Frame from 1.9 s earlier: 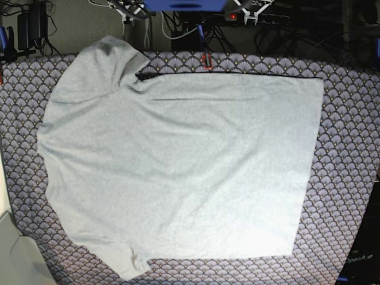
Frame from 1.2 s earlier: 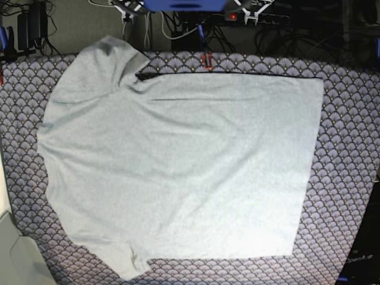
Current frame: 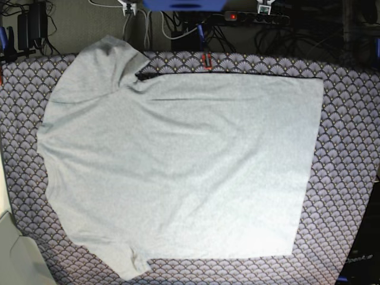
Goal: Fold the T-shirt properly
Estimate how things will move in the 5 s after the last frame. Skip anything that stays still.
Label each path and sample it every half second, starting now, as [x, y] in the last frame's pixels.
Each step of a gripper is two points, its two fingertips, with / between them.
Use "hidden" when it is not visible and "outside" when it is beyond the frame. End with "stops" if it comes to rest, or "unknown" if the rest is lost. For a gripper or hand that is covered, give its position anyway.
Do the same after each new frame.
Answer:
robot's left gripper: outside [276, 3]/[276, 3] [297, 40]/[296, 40] [337, 75]/[326, 78] [336, 96]/[326, 99] [335, 93]/[326, 97] [336, 94]/[326, 97] [331, 83]/[323, 88] [330, 85]/[322, 90] [324, 86]/[316, 92] [315, 86]/[308, 92]
robot's right gripper: outside outside [93, 27]/[92, 27] [77, 76]/[64, 75] [63, 87]/[51, 85] [72, 75]/[60, 73] [89, 77]/[78, 75] [85, 75]/[84, 74] stops

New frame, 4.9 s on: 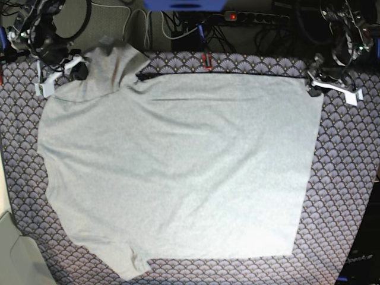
light grey T-shirt: [172, 162] [170, 167] [168, 177] [170, 192] [172, 196] [174, 199] stops
robot's left gripper: [315, 87]/[308, 92] [312, 91]/[312, 91] [320, 134]/[319, 135] [311, 168]/[310, 169] [306, 196]/[305, 196] [308, 209]/[307, 209] [309, 210]/[308, 210] [310, 202]/[309, 202] [316, 201]/[304, 206] [322, 188]/[307, 194] [331, 169]/[317, 177]
robot's right gripper: [86, 74]/[85, 74] [83, 75]/[82, 74] [56, 111]/[54, 111] [66, 157]/[65, 157] [70, 183]/[69, 183] [73, 191]/[71, 191] [81, 194]/[80, 194] [79, 201]/[78, 201] [87, 206]/[83, 208] [74, 205]/[62, 209] [53, 168]/[41, 171]

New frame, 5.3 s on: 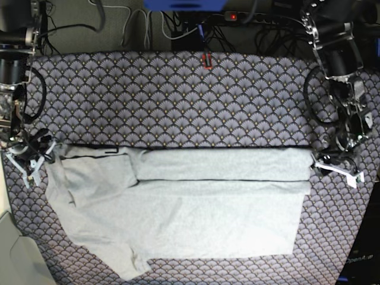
light grey T-shirt: [175, 202] [175, 202] [175, 202] [175, 202] [175, 202] [177, 195] [180, 186] [181, 175] [182, 159] [183, 147] [184, 142]
robot's left gripper: [329, 166]/[315, 174] [328, 164]/[315, 171] [328, 161]/[314, 168] [322, 159]/[309, 166] [315, 158]/[301, 165] [305, 160]/[303, 161] [321, 156]/[319, 156] [325, 138]/[324, 138] [334, 123]/[332, 123] [334, 100]/[332, 101] [333, 95]/[332, 95]
robot's right gripper: [54, 161]/[42, 164] [51, 160]/[39, 163] [54, 151]/[43, 154] [55, 151]/[54, 152] [55, 151]/[54, 152] [55, 152]/[54, 152] [53, 138]/[52, 139] [54, 115]/[53, 116] [48, 99]/[47, 100] [47, 84]/[46, 85] [47, 81]/[46, 81]

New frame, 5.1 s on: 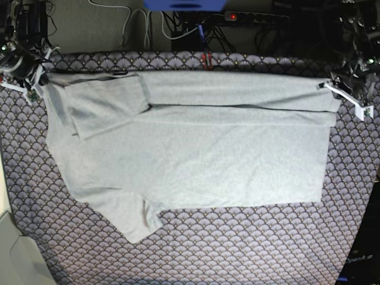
light grey T-shirt: [184, 141] [184, 133] stops
robot's left gripper: [336, 95]/[335, 96] [338, 85]/[336, 86] [347, 83]/[320, 87] [372, 95]/[345, 103] [359, 142]/[330, 150] [358, 144]/[330, 152] [350, 153]/[322, 162] [342, 161]/[317, 173] [324, 182]/[298, 190] stops
robot's right gripper: [47, 81]/[46, 81] [46, 76]/[45, 76] [50, 71]/[38, 79] [20, 86]/[8, 92] [48, 174]/[36, 180] [85, 193]/[74, 198] [82, 192]/[70, 195] [80, 180]/[74, 182] [79, 179]/[78, 179] stops

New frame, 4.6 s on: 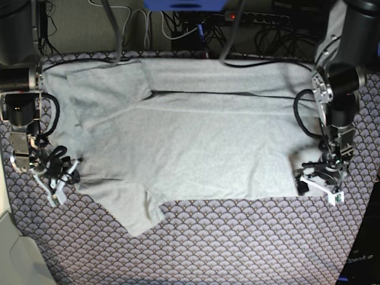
light grey T-shirt: [184, 132] [184, 132] [184, 132] [184, 132] [183, 128] [183, 120] [184, 114] [185, 110] [186, 105] [184, 101] [183, 97]
robot's left gripper: [323, 182]/[297, 190] [320, 182]/[294, 189] [314, 183]/[303, 186] [312, 183]/[311, 183] [317, 181]/[316, 181] [320, 167]/[319, 167] [326, 170]/[325, 170] [335, 146]/[334, 146] [338, 140]/[337, 140] [336, 127]/[335, 127] [334, 115]/[333, 115]
robot's right gripper: [79, 179]/[78, 179] [79, 178]/[78, 179] [79, 178]/[78, 179] [75, 180]/[74, 180] [63, 174]/[62, 175] [56, 154]/[55, 154] [52, 140]/[50, 141] [52, 126]/[51, 127] [55, 121]/[54, 121] [57, 103]/[56, 104] [58, 94]/[57, 95]

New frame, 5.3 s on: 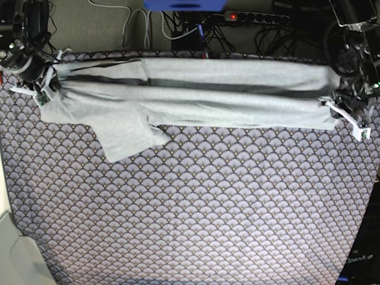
robot's left gripper: [334, 115]/[332, 115] [335, 106]/[322, 106] [333, 102]/[321, 102] [329, 103]/[317, 103] [329, 106]/[317, 106] [328, 107]/[315, 107] stops
robot's right gripper: [59, 87]/[58, 88] [59, 78]/[47, 86] [35, 101]/[23, 108] [90, 165]/[78, 174] [104, 154]/[92, 161] [117, 151]/[106, 159] [120, 155]/[110, 161] [114, 145]/[113, 146] [95, 139]/[93, 140] [82, 102]/[81, 103] [84, 90]/[82, 91]

